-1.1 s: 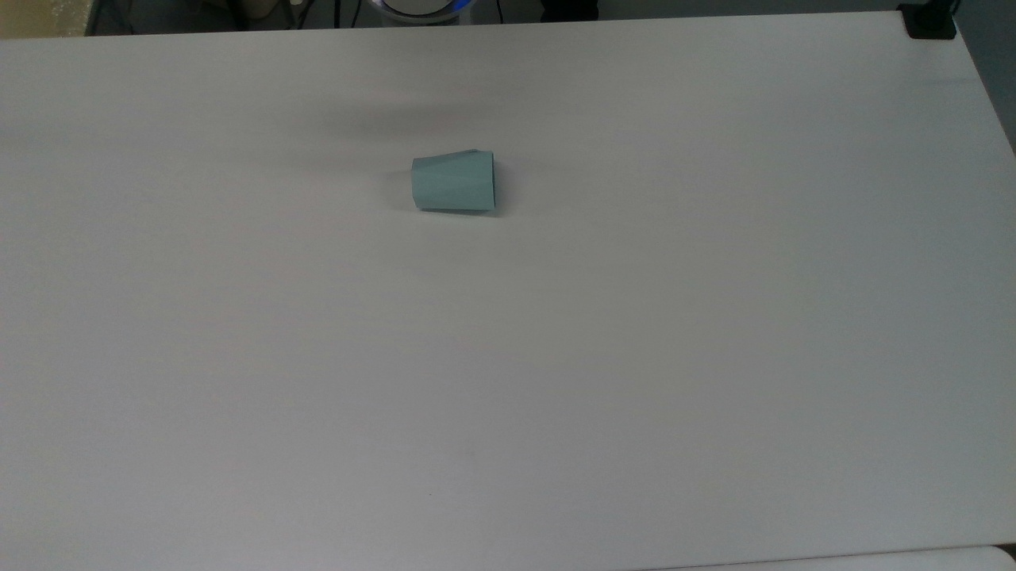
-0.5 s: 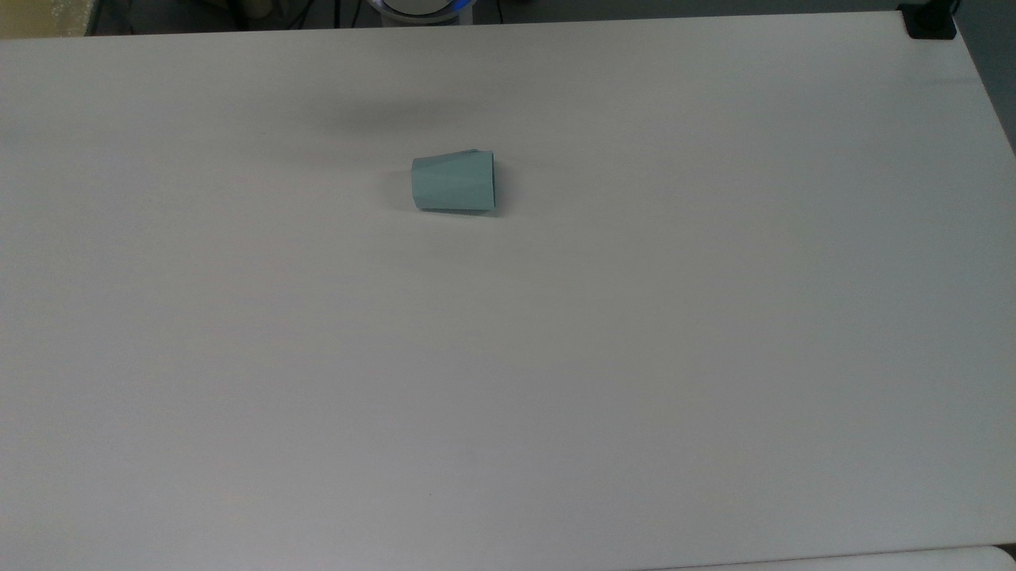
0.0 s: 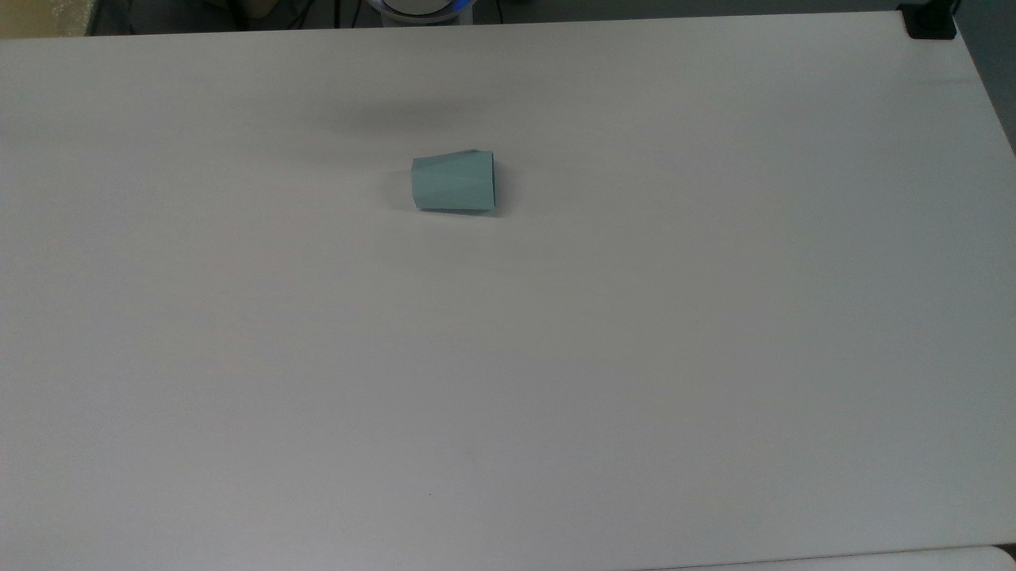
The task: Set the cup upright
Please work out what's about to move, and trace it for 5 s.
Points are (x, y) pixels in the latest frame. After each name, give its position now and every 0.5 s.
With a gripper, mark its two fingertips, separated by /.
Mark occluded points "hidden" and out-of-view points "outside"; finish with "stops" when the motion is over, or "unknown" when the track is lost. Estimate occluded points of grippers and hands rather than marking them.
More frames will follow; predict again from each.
black robot gripper: outside (325, 0)/(424, 25) (422, 13)/(513, 45) (527, 69)/(589, 107) (509, 111)/(553, 151) (491, 128)/(530, 165) (468, 146)/(502, 181) (455, 158)/(478, 181) (448, 166)/(456, 175) (448, 172)/(454, 180) (428, 160)/(436, 167)

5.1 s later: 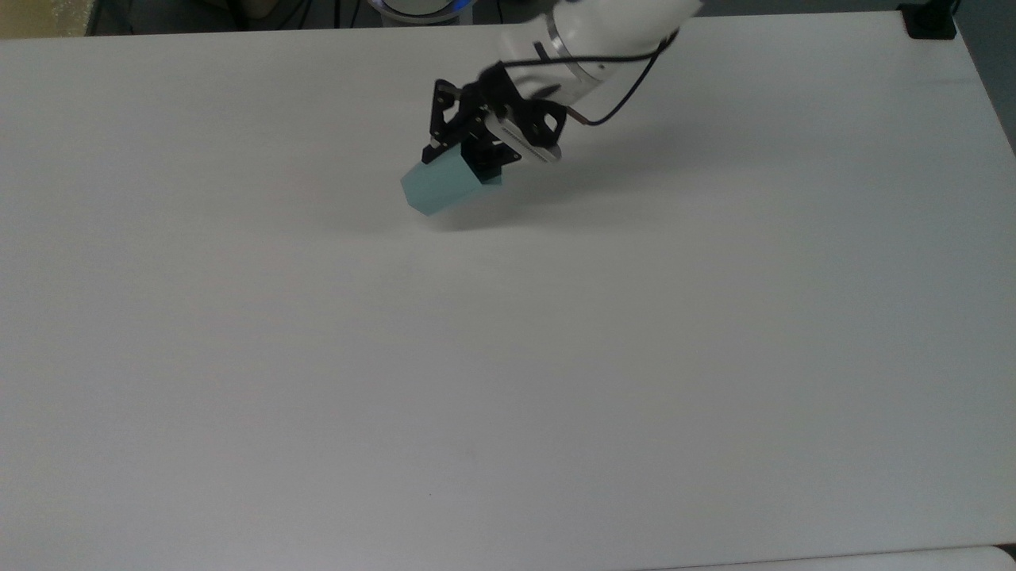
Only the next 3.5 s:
teal faceted cup: (449, 176) (384, 130) (386, 175) (392, 188) stops
black robot gripper: (426, 159)/(433, 165) (364, 125)/(372, 128) (366, 167)/(374, 169) (375, 182)/(383, 184) (370, 186)/(388, 189) (347, 181)/(392, 190) (286, 138)/(363, 156) (222, 75)/(305, 92)

